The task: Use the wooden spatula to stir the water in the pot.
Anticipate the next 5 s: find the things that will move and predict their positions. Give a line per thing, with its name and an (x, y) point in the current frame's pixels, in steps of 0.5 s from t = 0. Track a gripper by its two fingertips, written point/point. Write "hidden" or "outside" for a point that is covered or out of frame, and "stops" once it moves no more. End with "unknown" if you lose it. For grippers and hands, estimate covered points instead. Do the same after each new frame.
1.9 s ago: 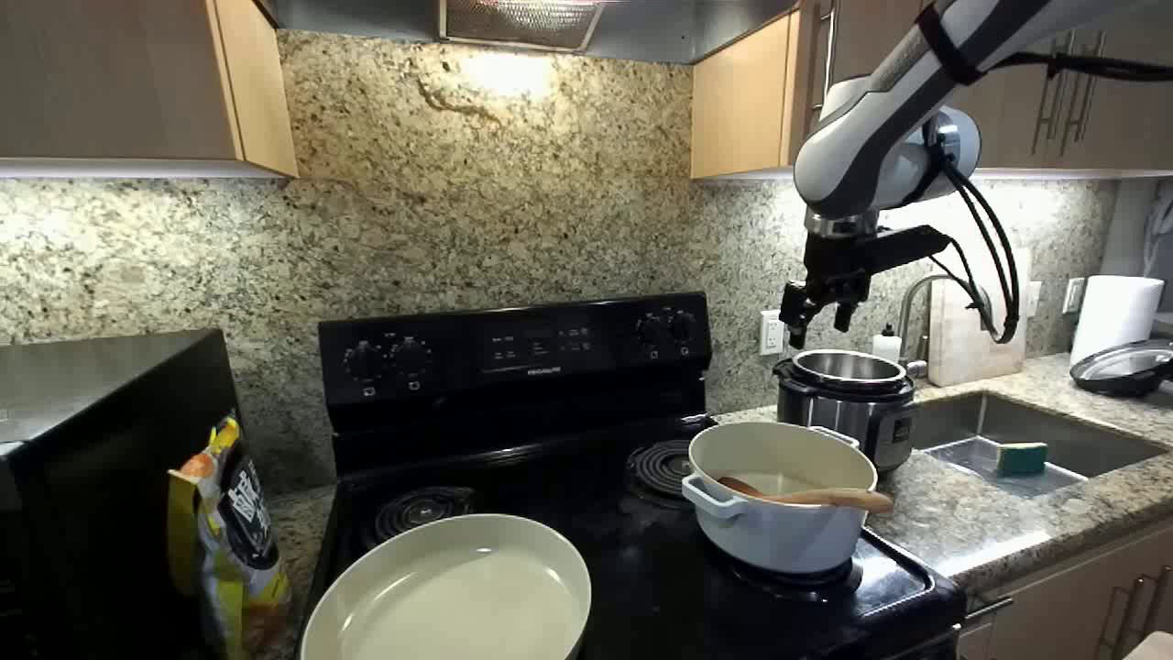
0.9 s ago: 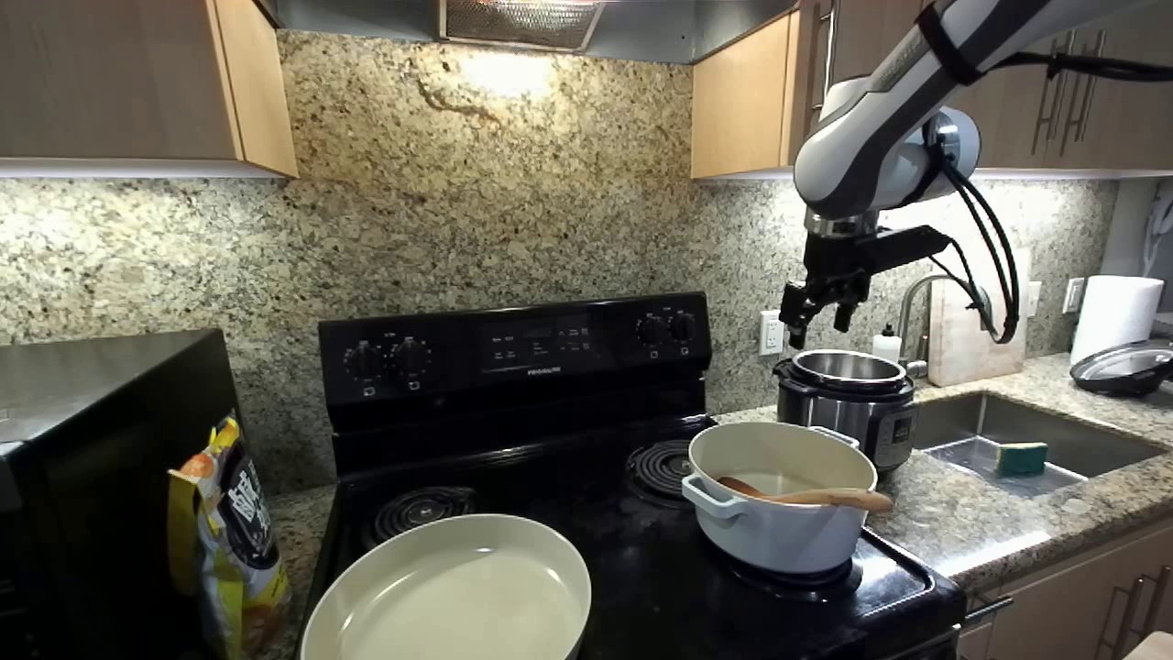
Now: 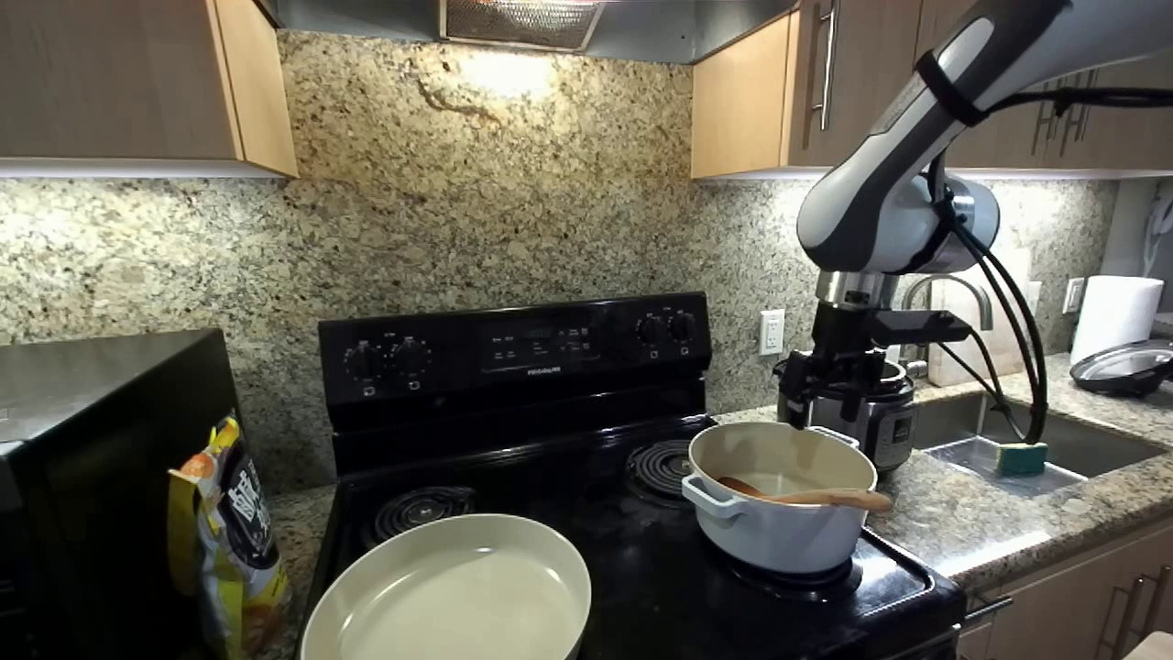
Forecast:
gripper: (845, 422)/(797, 428) (813, 436)/(766, 439) (839, 479)/(793, 487) (868, 493)/(823, 503) (869, 485)/(824, 496) (868, 479)/(824, 491) (881, 490)/(837, 503) (880, 493)/(837, 506) (880, 505)/(842, 518) (872, 518)/(855, 524) (878, 515)/(864, 519)

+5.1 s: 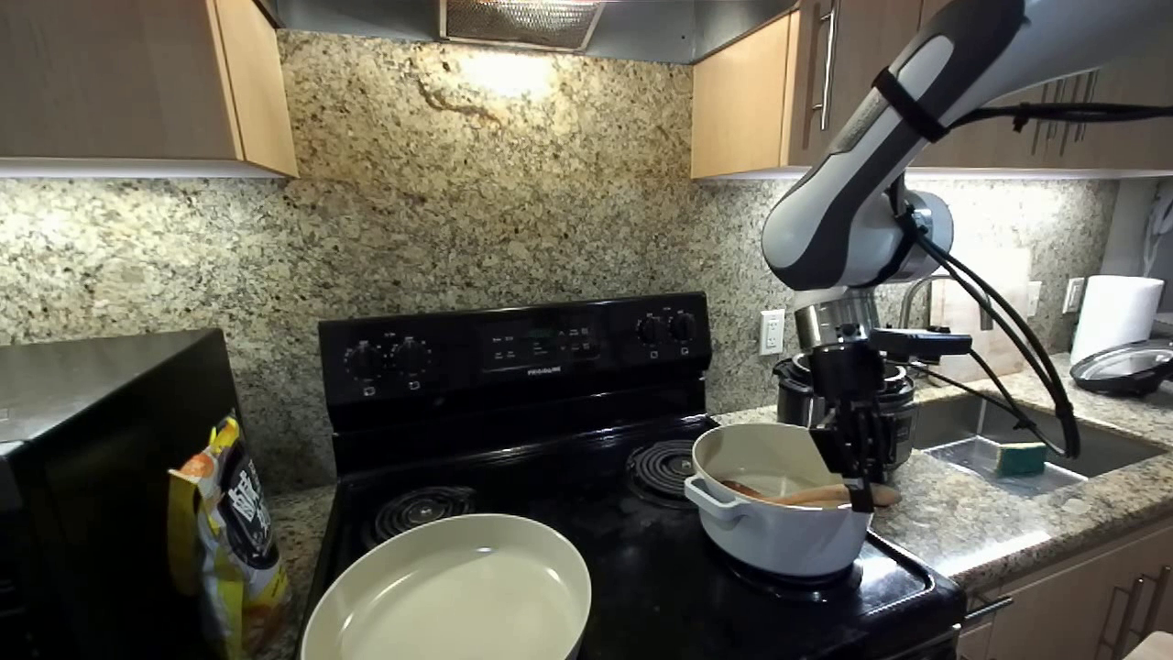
gripper: (879, 508)/(865, 513) (895, 467)/(879, 471) (898, 444)/(879, 450) (894, 457)/(859, 473) (882, 463)/(847, 483) (879, 480)/(848, 498) (871, 498)/(851, 511) (868, 500)/(860, 506) (865, 498)/(855, 504) (858, 478)/(848, 484) (858, 465)/(848, 470)

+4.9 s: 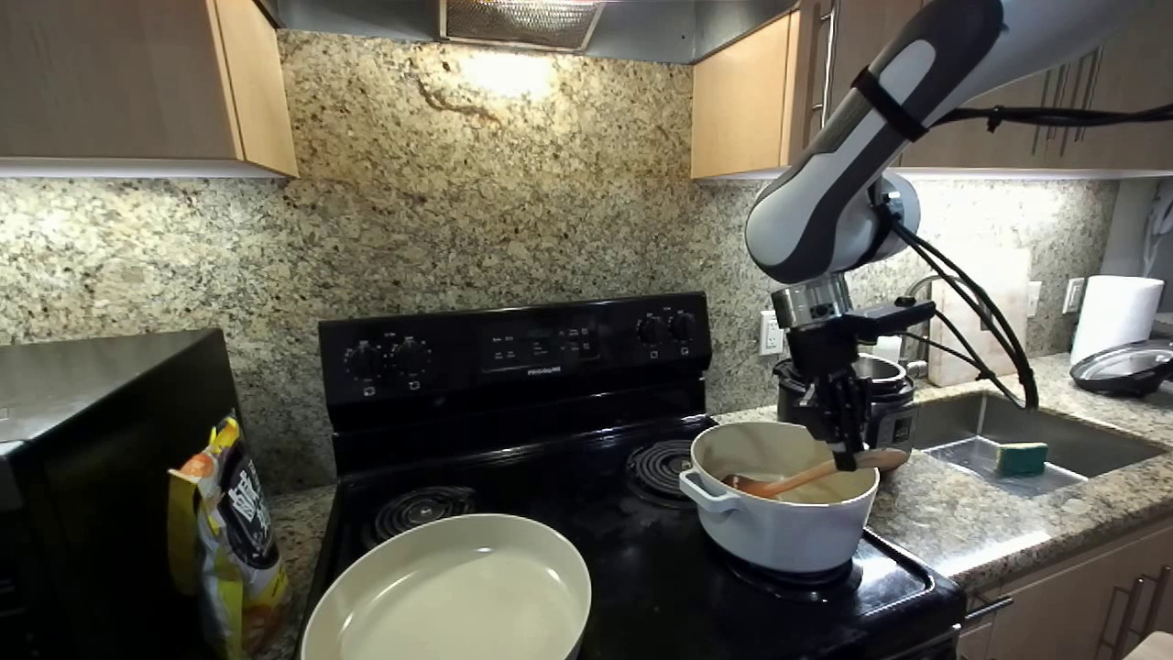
gripper: (858, 465)/(848, 471) (858, 464)/(848, 470) (858, 464)/(848, 470) (876, 448)/(866, 454) (886, 451)/(878, 457) (860, 447)/(853, 452) (864, 439)/(856, 443) (880, 444)/(871, 448) (865, 443)/(858, 448) (861, 432)/(854, 436) (881, 437)/(873, 442)

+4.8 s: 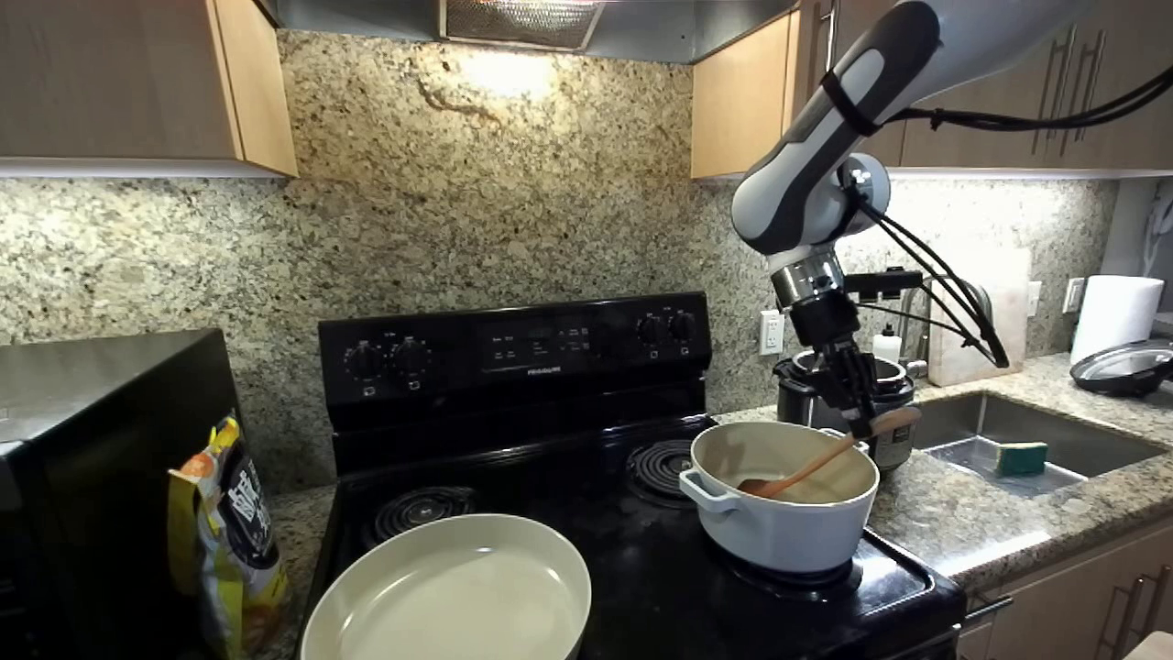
gripper: (873, 434)/(865, 438) (886, 438)/(878, 442) (870, 438)/(863, 443) (856, 423)/(849, 428) (869, 421)/(862, 425) (897, 426)/(889, 429) (892, 420)/(885, 425) (867, 419)/(862, 423) (864, 420)/(858, 424) (883, 424)/(877, 428) (881, 425)/(877, 430)

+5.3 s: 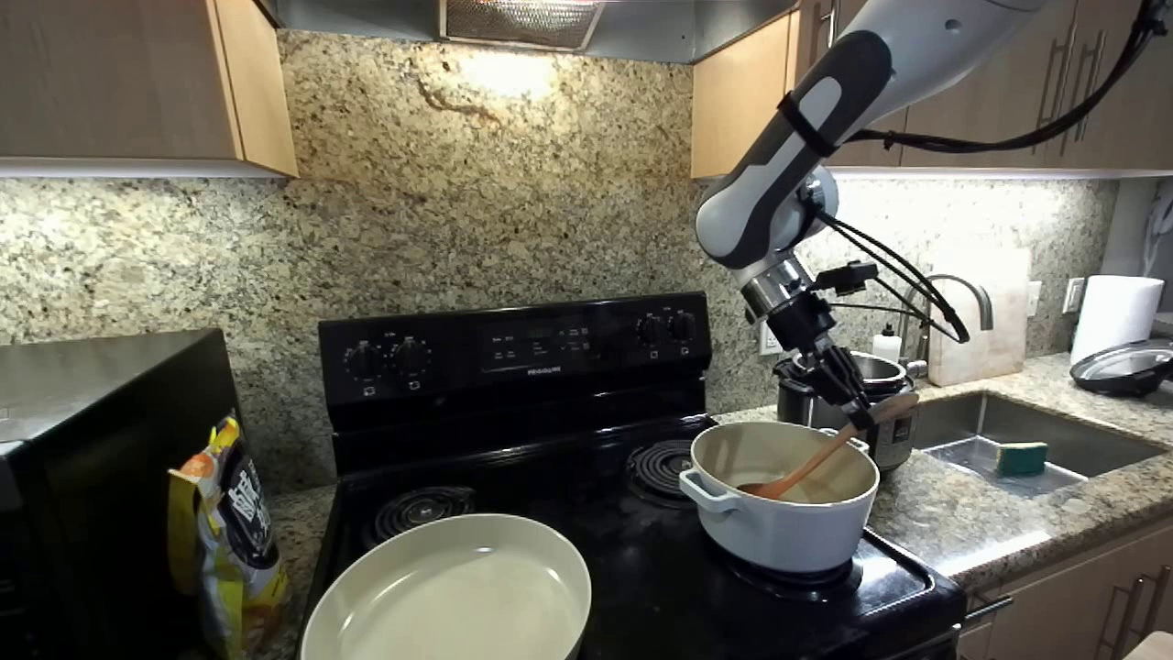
wooden spatula: (825, 451) (818, 448) (830, 449) (853, 451) (845, 447) (827, 437) (831, 436) (837, 442) (822, 442) stops
gripper: (872, 423)/(867, 428) (867, 420)/(863, 425) (880, 421)/(875, 426) (903, 419)/(898, 424) (891, 411)/(888, 417) (867, 398)/(863, 404) (870, 397)/(866, 402) (886, 408)/(881, 413) (861, 410)/(858, 415) (857, 410)/(853, 415) (869, 413)/(865, 418)

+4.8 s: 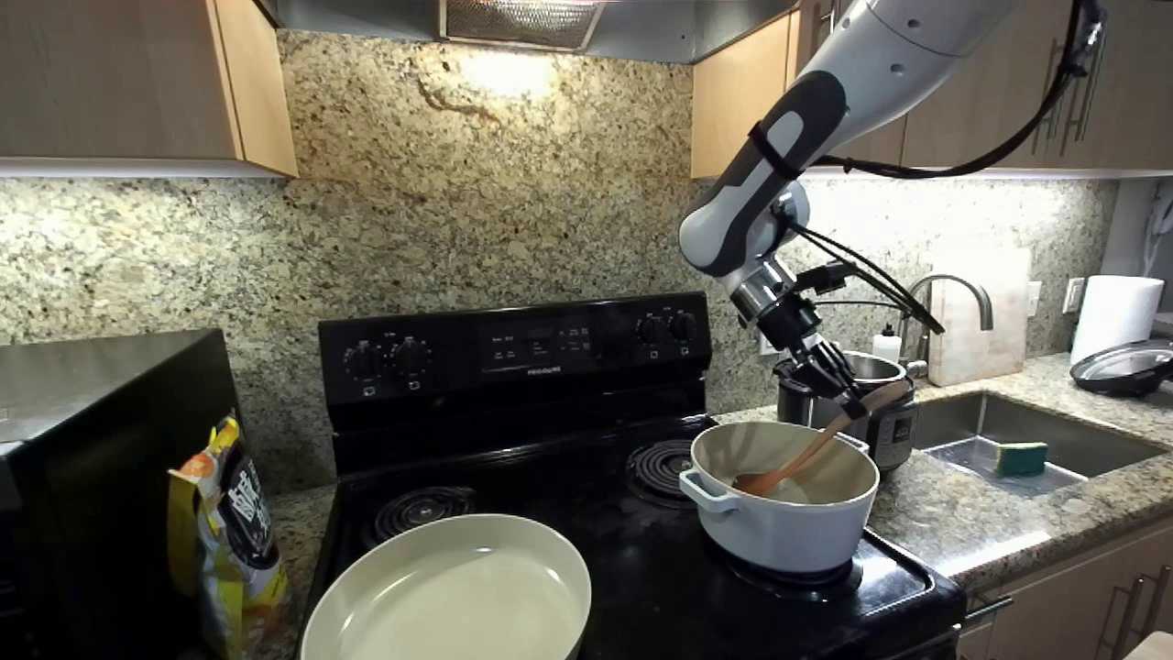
wooden spatula: (819, 442) (832, 446) (858, 447) (842, 447) (827, 446) (829, 447) (841, 449) (829, 446) (820, 444) (827, 444) (834, 444)
gripper: (866, 412)/(861, 417) (879, 413)/(875, 418) (903, 408)/(899, 413) (884, 409)/(882, 414) (866, 410)/(863, 415) (878, 412)/(874, 416) (892, 418)/(889, 423) (875, 421)/(873, 427) (860, 410)/(858, 415) (853, 408)/(851, 412) (876, 411)/(874, 416)

